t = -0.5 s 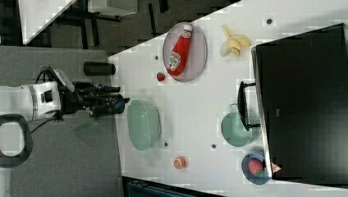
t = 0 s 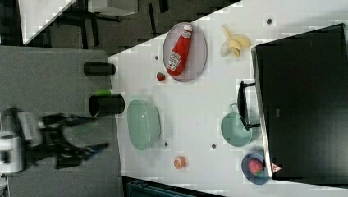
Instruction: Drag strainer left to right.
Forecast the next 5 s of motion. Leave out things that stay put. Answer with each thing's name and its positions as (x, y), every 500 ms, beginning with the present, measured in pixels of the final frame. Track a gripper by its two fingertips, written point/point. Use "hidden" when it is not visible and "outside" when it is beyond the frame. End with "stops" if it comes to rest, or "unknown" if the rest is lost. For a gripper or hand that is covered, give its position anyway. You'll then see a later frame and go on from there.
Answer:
green oval strainer: (144, 125) (144, 125) (144, 125) (144, 125) (144, 124) (145, 124) (148, 123) (153, 121) (165, 119) (177, 117) (189, 115)
robot gripper: (98, 120)/(109, 145) (104, 121)/(113, 144) (111, 122)/(118, 142) (118, 122)/(123, 141) (131, 117)/(134, 137) (144, 113)/(145, 133) (151, 110)/(152, 131) (156, 108)/(156, 130) (168, 105)/(169, 128) (182, 102)/(184, 126) (196, 99)/(199, 125)

